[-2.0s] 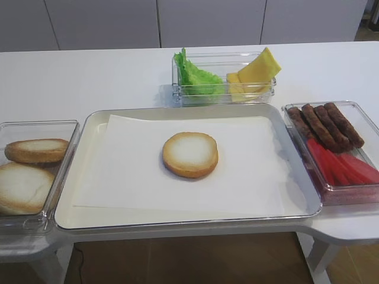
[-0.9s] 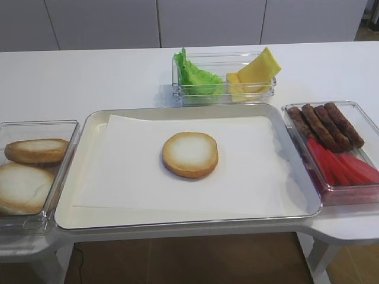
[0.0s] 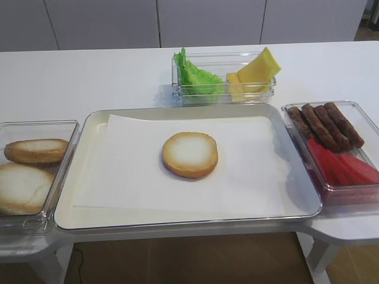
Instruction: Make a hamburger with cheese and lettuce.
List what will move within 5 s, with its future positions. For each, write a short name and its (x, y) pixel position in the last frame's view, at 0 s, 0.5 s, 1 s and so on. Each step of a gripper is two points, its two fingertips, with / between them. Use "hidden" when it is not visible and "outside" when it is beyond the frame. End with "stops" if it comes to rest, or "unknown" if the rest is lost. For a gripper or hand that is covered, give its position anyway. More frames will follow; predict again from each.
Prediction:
robot's right gripper: outside outside outside/(267, 6) (208, 14)/(225, 25) (183, 25)/(201, 33) (182, 45)/(200, 50) (185, 52)/(200, 55) (190, 51)/(197, 53) (191, 51)/(194, 52) (180, 45)/(196, 50) (186, 52)/(190, 53)

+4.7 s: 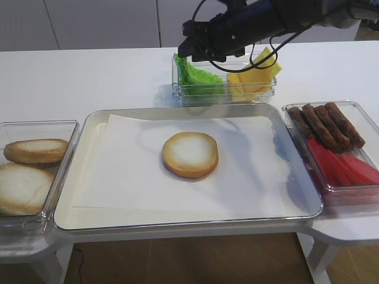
green lettuce leaf: (195, 76) (192, 71) (189, 66) (192, 54) (207, 40) (221, 35) (233, 84) (228, 106) (218, 110) (217, 103) (217, 105)
robot's right gripper: (182, 51)/(194, 55) (187, 52)/(189, 53) (185, 39)/(186, 40) (190, 25)/(191, 26) outside outside (229, 54)/(231, 54) (231, 76)/(233, 76) (209, 76)/(211, 77) (212, 67)/(213, 68) (213, 77)/(215, 77)

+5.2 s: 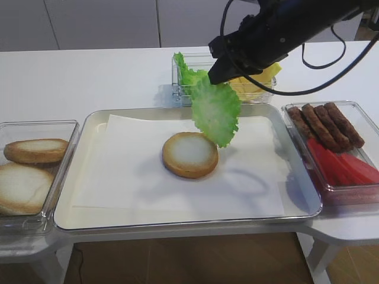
green lettuce leaf: (216, 111) (218, 109) (219, 104) (220, 103) (220, 109) (215, 110) (211, 112) (208, 114) (206, 116) (202, 121) (197, 133)
robot's right gripper: (213, 77)/(215, 77) (213, 74)/(215, 74) (215, 70)/(217, 70) (216, 70)/(218, 70) (215, 78)/(217, 77) (209, 79)/(210, 79) (204, 85)/(206, 85) (199, 87)/(201, 87) (197, 92)/(199, 92) (196, 97)/(197, 98) (181, 110)/(183, 110)

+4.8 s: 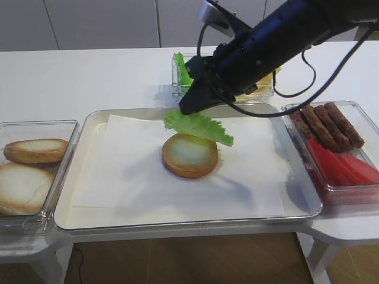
green lettuce leaf: (198, 127) (196, 139) (200, 149) (199, 153) (198, 158) stops
robot's right gripper: (184, 108)/(186, 108) (187, 118)/(189, 118) (194, 134)/(195, 134) (188, 125)/(189, 125) (184, 127)/(191, 127) (183, 108)/(203, 110) (282, 78)/(306, 80) (330, 98)/(359, 98) outside outside outside

